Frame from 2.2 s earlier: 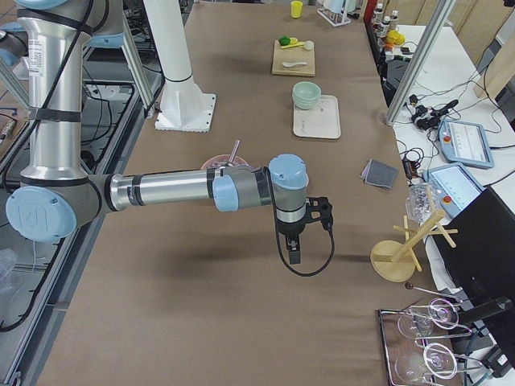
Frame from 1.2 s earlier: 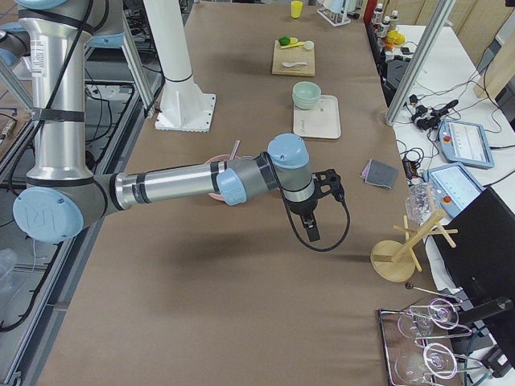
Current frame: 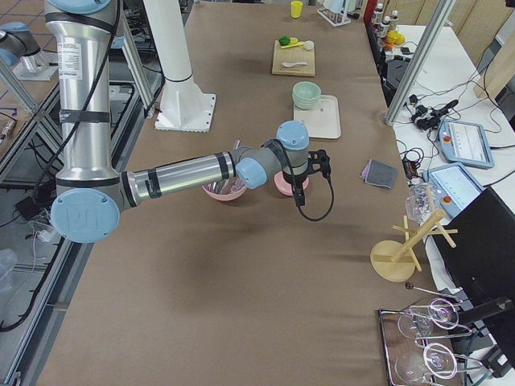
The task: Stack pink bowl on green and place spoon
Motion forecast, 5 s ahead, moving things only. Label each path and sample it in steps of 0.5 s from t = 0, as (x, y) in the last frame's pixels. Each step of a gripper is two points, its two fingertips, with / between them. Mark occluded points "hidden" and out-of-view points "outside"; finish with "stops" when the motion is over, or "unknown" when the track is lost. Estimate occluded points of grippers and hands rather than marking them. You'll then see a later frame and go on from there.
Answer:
small pink bowl: (291, 183) (291, 183) (291, 183) (296, 169) (304, 143) (313, 117) (313, 104) (311, 95) (309, 89) stops
robot's right gripper: (295, 182)/(300, 204) (289, 182)/(291, 201) (292, 186)/(291, 202) (292, 190)/(292, 191) (302, 167)/(302, 168) (315, 130)/(315, 131) (310, 101)/(310, 102) (308, 91)/(307, 91) (303, 95)/(303, 95) stops

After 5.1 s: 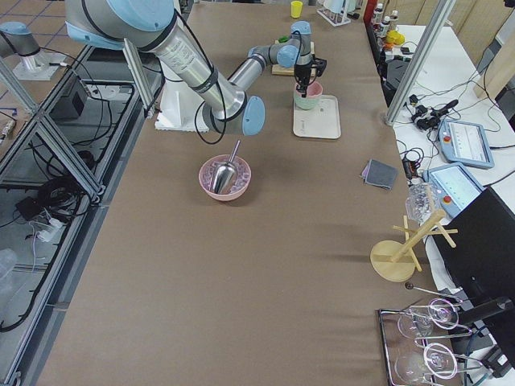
robot's left gripper: outside outside outside (303, 2)/(300, 8) (303, 29)/(304, 34) (299, 55)/(301, 62) (298, 62)/(299, 68) (298, 64)/(299, 68) (298, 65)/(298, 67) (298, 65)/(299, 66) (306, 67)/(307, 68)
robot's right gripper: (305, 97)/(305, 98) (306, 97)/(305, 98) (310, 94)/(306, 102) (317, 109)/(315, 123) (331, 139)/(335, 155) (333, 183)/(342, 204) (321, 208)/(330, 232) (321, 210)/(328, 234) (320, 210)/(328, 234) (320, 211)/(328, 235) (308, 226)/(314, 251)

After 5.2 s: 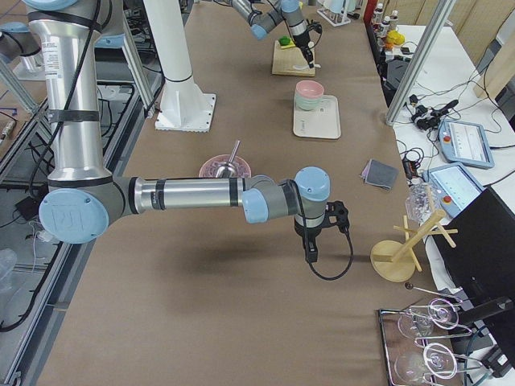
white spoon: (306, 67) (315, 77) (312, 85) (310, 89) (312, 89) stops
robot's left gripper: (312, 69)/(313, 70) (321, 79)/(322, 80) (315, 87)/(317, 88) (313, 88)/(315, 90) (310, 83)/(315, 89) (310, 62)/(312, 72) (318, 30)/(314, 41) (309, 5)/(303, 13) outside/(286, 2) outside outside
robot's right gripper: (302, 235)/(308, 260) (297, 240)/(302, 266) (296, 242)/(301, 268) (297, 242)/(301, 268) (297, 242)/(301, 269) (288, 254)/(294, 281) (280, 265)/(285, 292) (281, 260)/(284, 288) stops

